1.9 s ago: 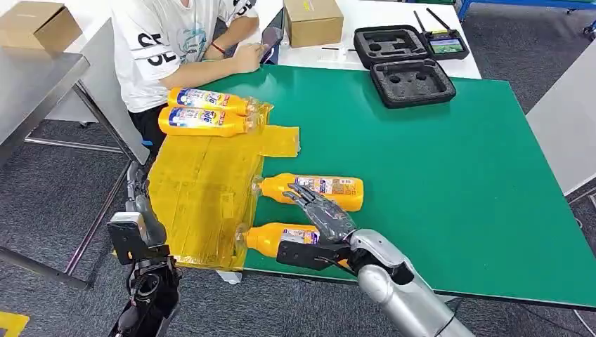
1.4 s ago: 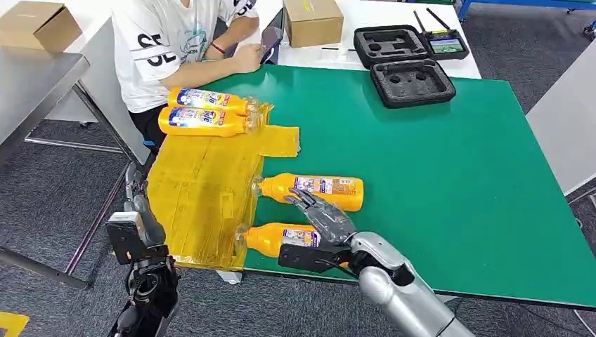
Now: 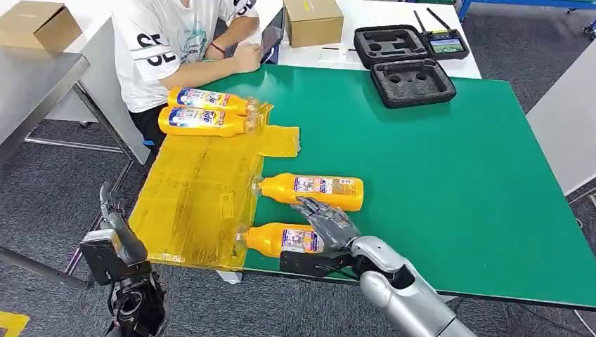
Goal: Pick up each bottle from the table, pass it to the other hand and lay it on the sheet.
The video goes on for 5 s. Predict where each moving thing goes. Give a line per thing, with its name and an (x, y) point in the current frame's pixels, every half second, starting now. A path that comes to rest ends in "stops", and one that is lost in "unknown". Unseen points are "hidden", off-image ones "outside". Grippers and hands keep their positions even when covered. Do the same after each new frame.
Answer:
orange detergent bottle: (299, 243) (299, 242) (300, 241) (301, 241) (286, 239) (275, 213) (296, 188) (297, 192) (271, 203) (247, 208) (233, 211)
left robot hand: (114, 213) (111, 217) (108, 222) (120, 221) (148, 217) (174, 215) (207, 217) (239, 226) (263, 233) (273, 230) (264, 227)

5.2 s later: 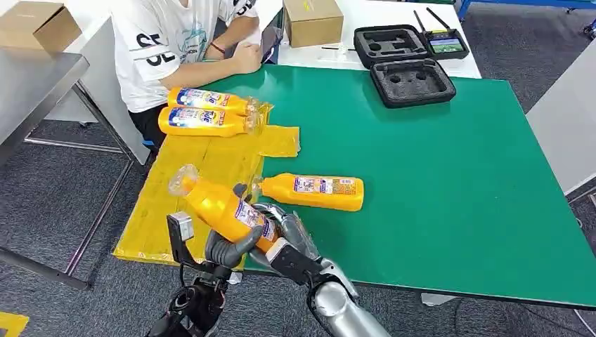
orange detergent bottle: (230, 212) (229, 222) (231, 224) (232, 219) (223, 209) (170, 172) (175, 161) (182, 180) (183, 191) (180, 196) (178, 200)
left robot hand: (259, 228) (242, 220) (245, 220) (248, 219) (238, 205) (199, 170) (193, 182) (193, 200) (191, 209) (190, 214) (191, 218)

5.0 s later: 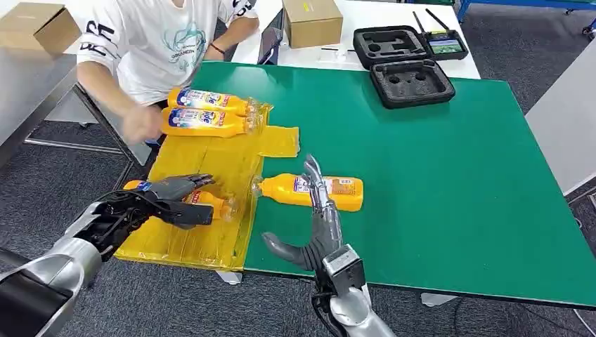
orange detergent bottle: (178, 200) (180, 199) (182, 198) (196, 162) (200, 150) stops
left robot hand: (191, 218) (194, 193) (197, 168) (165, 165) (114, 166) (107, 168) (106, 168) (147, 190) (170, 195) (171, 198) (172, 200)

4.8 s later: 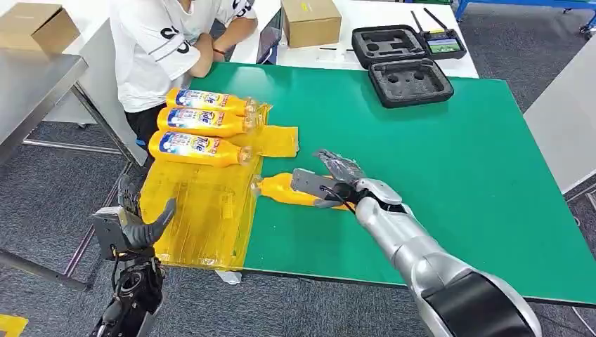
orange detergent bottle: (311, 191) (310, 192) (309, 193) (309, 194) (308, 195) (293, 196) (286, 145) (272, 158) (245, 182) (228, 202) (230, 211)
left robot hand: (172, 199) (172, 202) (171, 204) (173, 205) (174, 205) (176, 206) (171, 214) (213, 231) (238, 236) (248, 230) (248, 219)

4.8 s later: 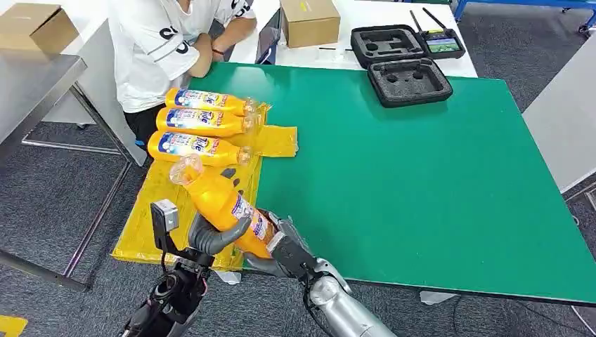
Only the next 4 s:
orange detergent bottle: (228, 209) (234, 214) (238, 214) (238, 210) (170, 175) (153, 175) (174, 205) (183, 204) (183, 203)
left robot hand: (248, 220) (249, 218) (252, 217) (256, 216) (194, 175) (175, 183) (188, 224) (196, 224) (197, 222)

